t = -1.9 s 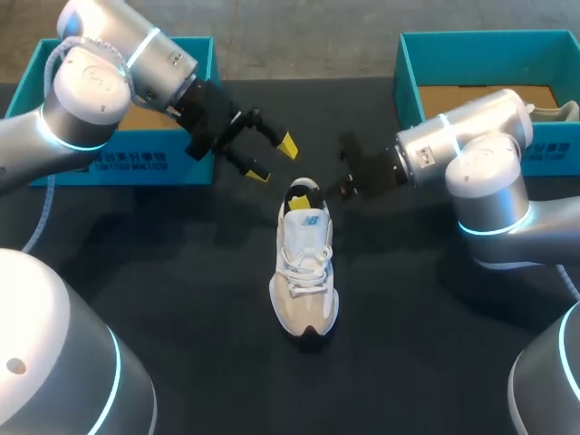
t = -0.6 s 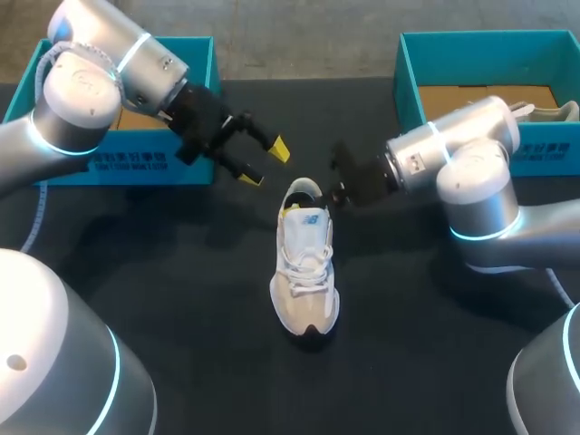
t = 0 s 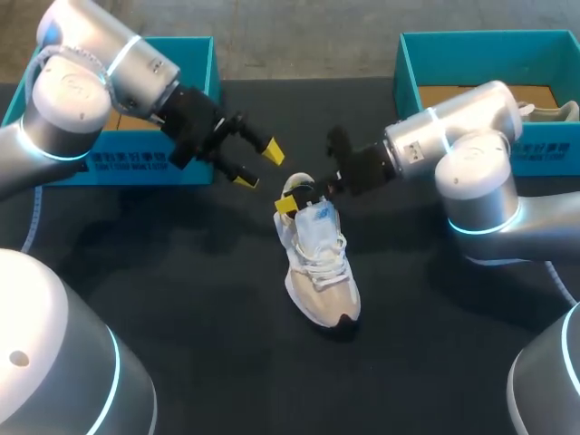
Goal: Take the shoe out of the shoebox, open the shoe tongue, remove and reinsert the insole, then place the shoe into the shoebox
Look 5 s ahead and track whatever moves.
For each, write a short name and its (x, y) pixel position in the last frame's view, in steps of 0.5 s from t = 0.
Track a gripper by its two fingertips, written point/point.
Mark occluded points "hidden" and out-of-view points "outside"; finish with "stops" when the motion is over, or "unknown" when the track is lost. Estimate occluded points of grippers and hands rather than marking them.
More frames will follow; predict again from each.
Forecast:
robot's left gripper: (280, 161)/(256, 182) (278, 162)/(255, 183) (278, 158)/(256, 179) (251, 145)/(231, 166) (234, 138)/(215, 158) (206, 128)/(187, 149) (175, 126)/(156, 148) (166, 126)/(146, 148) (170, 133)/(151, 156) stops
robot's right gripper: (277, 209)/(285, 200) (277, 204)/(285, 193) (280, 188)/(289, 174) (291, 170)/(297, 164) (305, 165)/(305, 165) (306, 163)/(306, 163) (310, 172)/(310, 172) (306, 180)/(306, 180) (304, 194)/(304, 194) (307, 213)/(307, 213) (312, 224)/(312, 224)

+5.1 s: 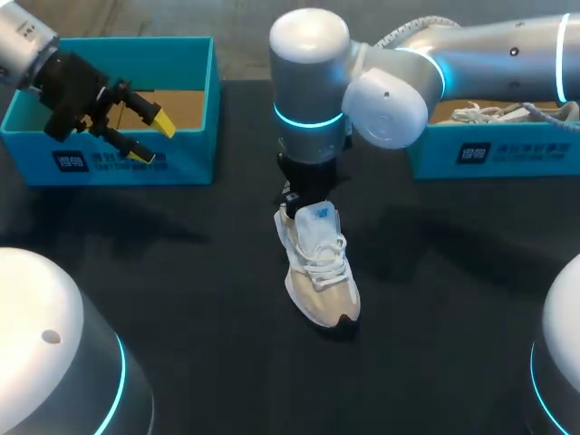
robot's right gripper: (312, 226)/(312, 226) (310, 229)/(310, 229) (312, 212)/(312, 212) (309, 221)/(309, 221) (317, 216)/(317, 216) (316, 231)/(316, 231) (315, 219)/(315, 219) (312, 222)/(312, 222) (296, 229)/(320, 221) (289, 232)/(331, 216) (290, 233)/(334, 218)

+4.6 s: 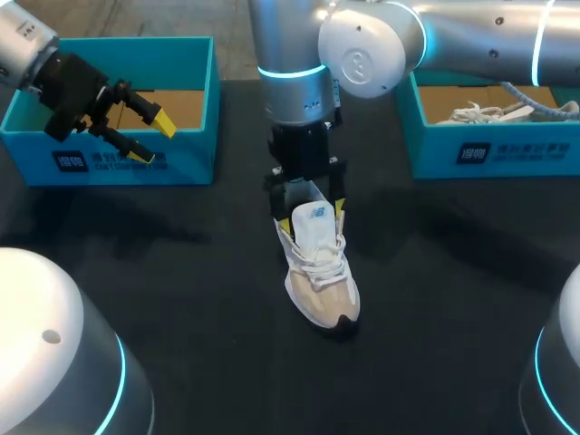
robot's right gripper: (290, 231)/(332, 215) (288, 232)/(333, 217) (284, 229)/(331, 211) (306, 239)/(324, 233) (314, 234)/(325, 230) (313, 233)/(326, 227) (309, 233)/(325, 226) (310, 230)/(326, 222) (298, 202)/(316, 185) (288, 204)/(298, 164) (286, 203)/(292, 162)

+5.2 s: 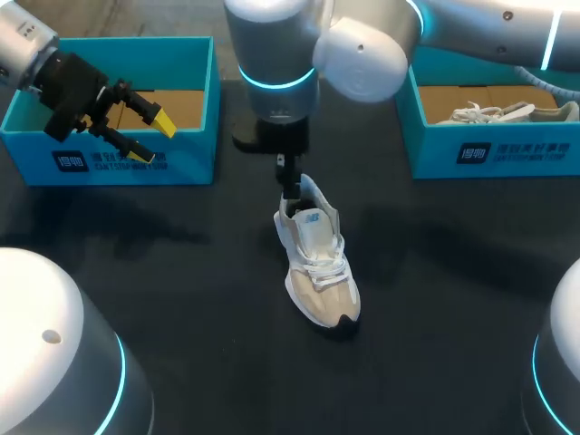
white and beige sneaker: (317, 255) (317, 255) (317, 255) (314, 252) (301, 233) (305, 187) (310, 164) (312, 164) (339, 137) (392, 102) (414, 82)
robot's right gripper: (295, 197)/(297, 157) (304, 199)/(298, 162) (300, 204)/(294, 173) (301, 195)/(300, 189) (302, 181)/(301, 176) (306, 126)/(306, 121) (311, 101)/(310, 95) (311, 101)/(311, 95) (348, 71)/(348, 65) (395, 38)/(395, 33) (406, 28)/(405, 23)

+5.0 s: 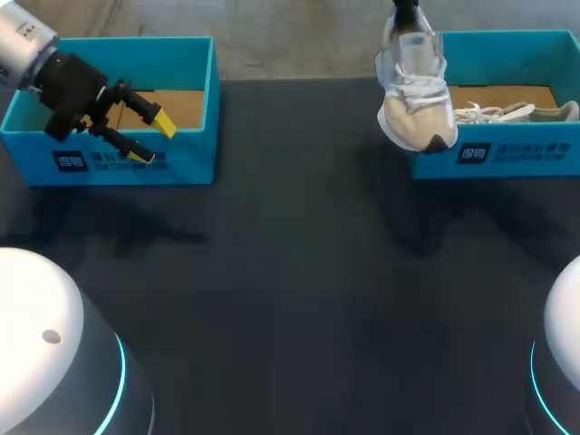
white and beige sneaker: (414, 82) (414, 82) (449, 57) (474, 35) (484, 24) (491, 16) (496, 14) (501, 14) (508, 13) (519, 7) (543, 15)
robot's right gripper: (406, 28)/(405, 23) (406, 28)/(405, 23) (438, 11)/(437, 6) outside outside outside outside outside outside outside outside

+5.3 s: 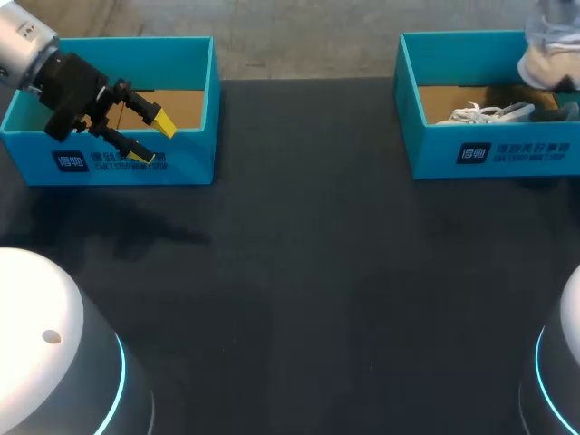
white and beige sneaker: (557, 20) (538, 16) (528, 11) (523, 11) (523, 13) (519, 14) (512, 24) (506, 39) (501, 57) (498, 65) (496, 68)
robot's right gripper: outside outside outside outside outside outside outside (578, 33)/outside (570, 49)/(576, 48) (566, 60)/(572, 58) (564, 61)/(570, 59)

